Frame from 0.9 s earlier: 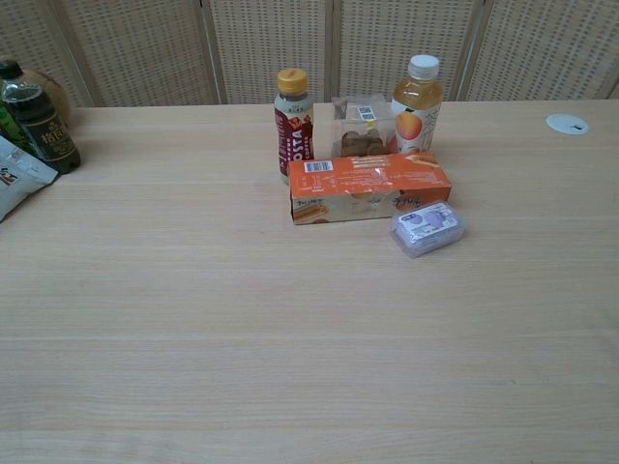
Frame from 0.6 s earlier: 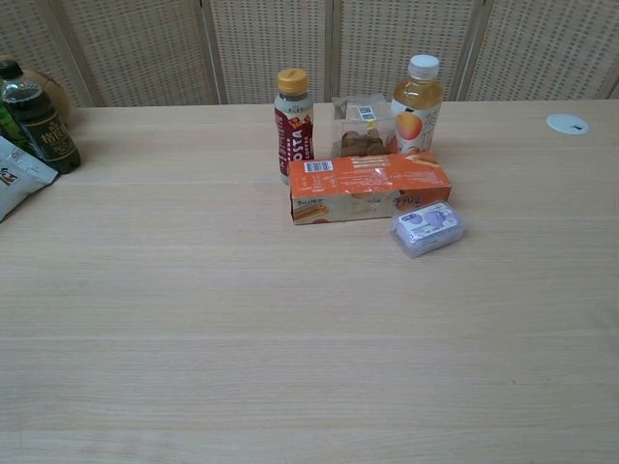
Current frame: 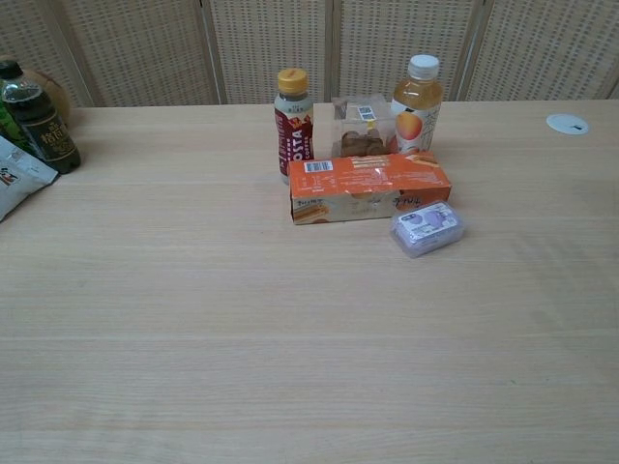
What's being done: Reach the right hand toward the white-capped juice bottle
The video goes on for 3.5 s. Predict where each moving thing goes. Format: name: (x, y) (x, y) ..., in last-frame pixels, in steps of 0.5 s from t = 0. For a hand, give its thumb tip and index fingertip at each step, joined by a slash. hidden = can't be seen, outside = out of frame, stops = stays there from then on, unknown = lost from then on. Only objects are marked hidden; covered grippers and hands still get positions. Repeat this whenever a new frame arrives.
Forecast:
white-capped juice bottle: (414, 118) (414, 118) (414, 118) (414, 118) (414, 118) (415, 119) (413, 101) (396, 36)
orange biscuit box: (368, 188) (368, 188) (368, 188) (368, 188) (368, 188) (368, 193) (364, 205) (364, 205)
small purple plastic case: (427, 229) (427, 229) (427, 229) (427, 229) (427, 229) (429, 237) (433, 267) (433, 267)
clear box of brown snacks: (364, 134) (364, 134) (364, 134) (364, 134) (364, 134) (361, 135) (350, 135) (344, 133)
right robot hand: outside (507, 151)/(509, 61) (457, 127)/(473, 67) (414, 98)/(443, 54) (392, 87)/(427, 52) (398, 78)/(419, 55) (404, 56)/(421, 48) outside

